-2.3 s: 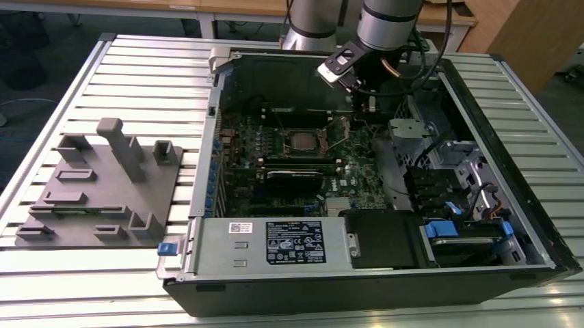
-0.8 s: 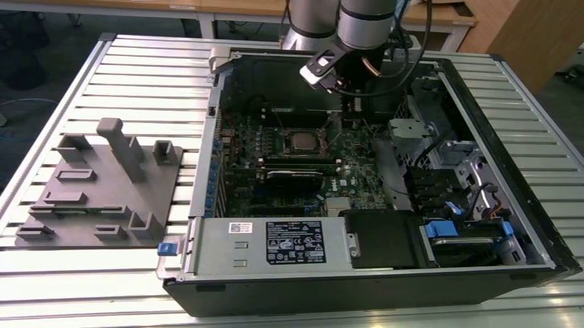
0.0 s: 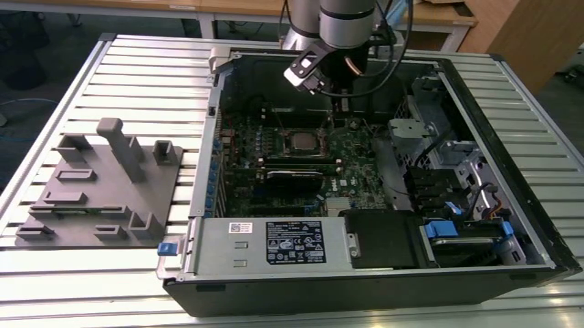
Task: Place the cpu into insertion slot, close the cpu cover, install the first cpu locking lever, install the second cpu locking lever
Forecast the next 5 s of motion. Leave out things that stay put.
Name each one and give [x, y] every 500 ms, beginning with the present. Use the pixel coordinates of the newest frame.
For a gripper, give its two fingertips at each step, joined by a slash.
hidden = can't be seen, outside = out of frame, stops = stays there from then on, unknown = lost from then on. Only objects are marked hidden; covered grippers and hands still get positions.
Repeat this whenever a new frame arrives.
metal CPU socket cover: [326, 128] [324, 128] [316, 133] [304, 141] stops
gripper: [337, 131]/[337, 131] [333, 131]/[333, 131] [333, 131]/[333, 131] [330, 132]/[330, 132] [325, 133]/[325, 133] [319, 134]/[319, 134] [317, 134]/[317, 134] [317, 134]/[317, 134] [316, 134]/[316, 134] stops

